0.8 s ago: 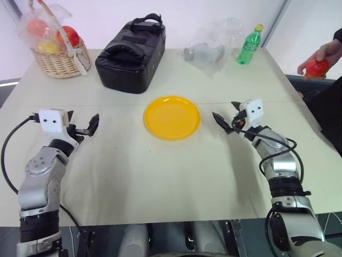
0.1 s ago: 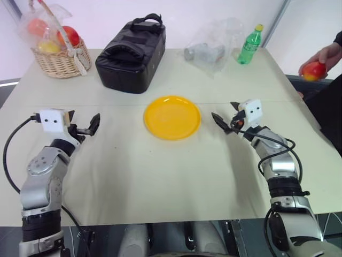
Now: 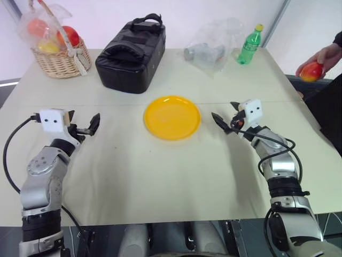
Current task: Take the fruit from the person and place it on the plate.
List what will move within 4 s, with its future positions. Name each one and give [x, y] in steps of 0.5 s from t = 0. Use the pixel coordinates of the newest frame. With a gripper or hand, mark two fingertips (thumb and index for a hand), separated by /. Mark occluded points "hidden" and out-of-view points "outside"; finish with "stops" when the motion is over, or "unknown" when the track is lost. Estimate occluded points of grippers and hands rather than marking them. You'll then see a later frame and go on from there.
red and yellow apple: [312, 71] [310, 71] [258, 53] [212, 63] [198, 65] [203, 66] [194, 78] [180, 97] [175, 105]
left gripper: [74, 110]/[99, 113] [74, 110]/[99, 113] [73, 111]/[98, 114] [91, 104]/[110, 118] [101, 103]/[117, 119] [103, 107]/[119, 122] [100, 111]/[117, 125] [101, 120]/[118, 134] [103, 126]/[120, 140]
right gripper: [212, 112]/[230, 102] [212, 112]/[230, 102] [212, 112]/[230, 102] [211, 112]/[230, 102] [203, 93]/[221, 87] [193, 71]/[213, 70] [180, 79]/[199, 74] [169, 98]/[183, 90] [166, 105]/[181, 96]
person's hand: [320, 63]/[297, 76] [319, 63]/[292, 74] [265, 50]/[240, 54] [221, 55]/[193, 61] [209, 56]/[179, 63] [213, 57]/[181, 66] [209, 51]/[197, 62] [264, 74]/[259, 78] [301, 93]/[293, 92]

